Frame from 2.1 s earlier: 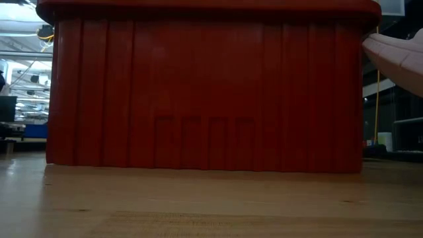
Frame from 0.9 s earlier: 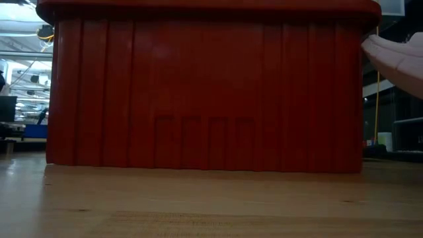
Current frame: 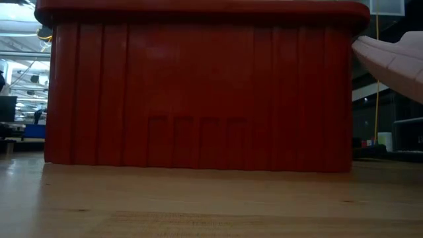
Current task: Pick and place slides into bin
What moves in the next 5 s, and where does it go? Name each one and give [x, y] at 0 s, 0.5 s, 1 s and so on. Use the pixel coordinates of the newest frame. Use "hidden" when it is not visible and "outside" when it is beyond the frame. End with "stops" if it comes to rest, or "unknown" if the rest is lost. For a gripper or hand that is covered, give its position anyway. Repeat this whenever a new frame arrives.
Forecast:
pink slide sandal: [397, 63] [396, 67] [404, 95] hidden hidden hidden hidden hidden hidden hidden hidden

